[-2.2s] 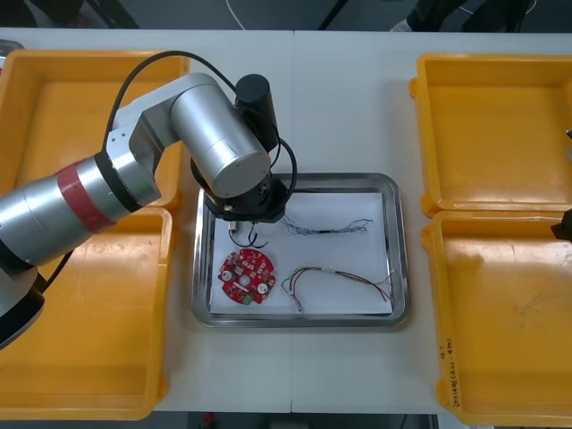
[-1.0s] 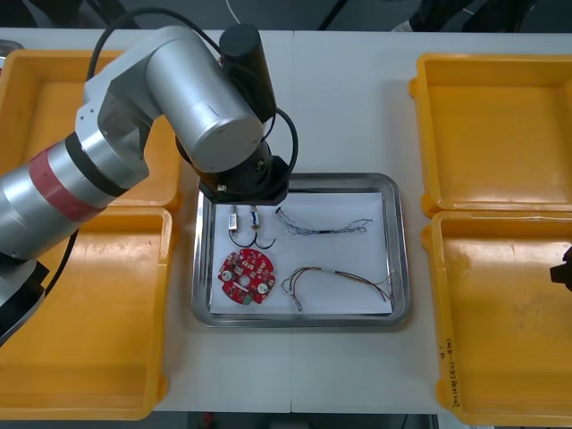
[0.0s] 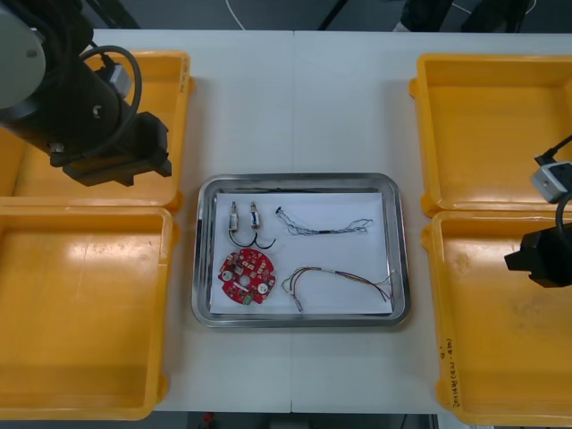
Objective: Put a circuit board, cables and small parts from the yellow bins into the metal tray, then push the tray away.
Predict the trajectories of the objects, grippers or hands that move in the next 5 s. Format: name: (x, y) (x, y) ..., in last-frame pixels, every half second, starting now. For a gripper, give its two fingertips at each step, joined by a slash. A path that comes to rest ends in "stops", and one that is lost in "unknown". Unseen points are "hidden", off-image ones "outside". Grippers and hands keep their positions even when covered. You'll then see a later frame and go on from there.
metal tray with parts: (300, 249) (300, 249) (300, 249) (300, 249) (300, 249) (300, 249) (300, 249) (299, 244) (297, 231) (296, 205) (298, 176)
robot's left gripper: (168, 173)/(135, 182) (109, 188)/(76, 195) (73, 206)/(40, 212) (41, 220)/(7, 224) (27, 224)/outside stops
robot's right gripper: (508, 263)/(537, 256) (428, 255)/(451, 235) (368, 293)/(383, 264) (327, 305)/(334, 272) (311, 329)/(314, 297) (306, 341)/(307, 309) (301, 341)/(302, 310) (301, 328)/(301, 318) (298, 312)/(299, 303) (294, 274)/(294, 266) (303, 238)/(303, 231)

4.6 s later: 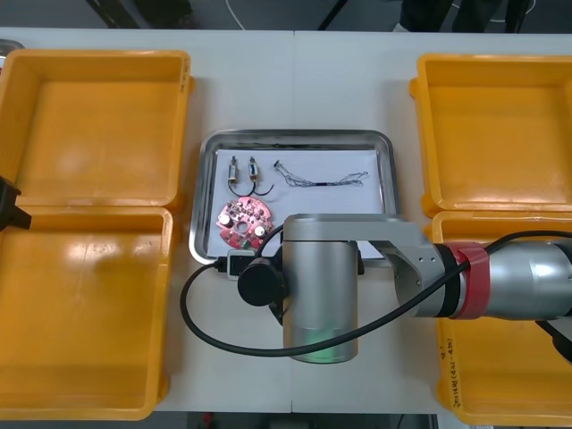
metal tray with parts: (296, 198) (299, 171) (300, 149) (298, 130) (297, 111) (297, 98) (297, 89) stops
robot's right gripper: (296, 265)/(297, 258) (303, 232)/(303, 225) (302, 203)/(302, 196) (303, 180)/(303, 174) (295, 164)/(295, 158) (297, 150)/(297, 145) (299, 141)/(299, 135) (302, 148)/(303, 120) (306, 158)/(311, 130) (323, 165)/(337, 137) (361, 165)/(382, 139)

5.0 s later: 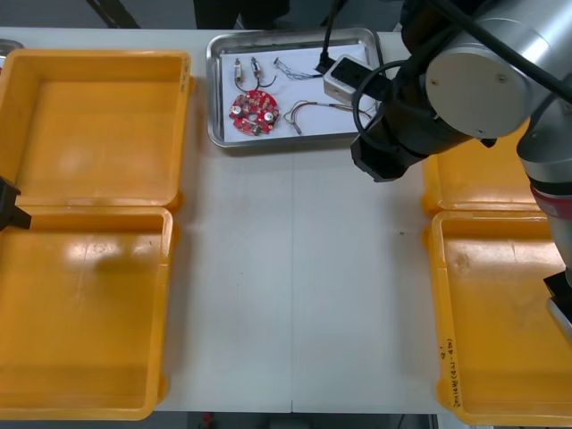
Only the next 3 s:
robot's right gripper: (361, 165)/(382, 139) (426, 168)/(453, 150) (507, 194)/(539, 185) (549, 236)/outside (554, 265)/outside (558, 270)/outside (558, 271)/outside

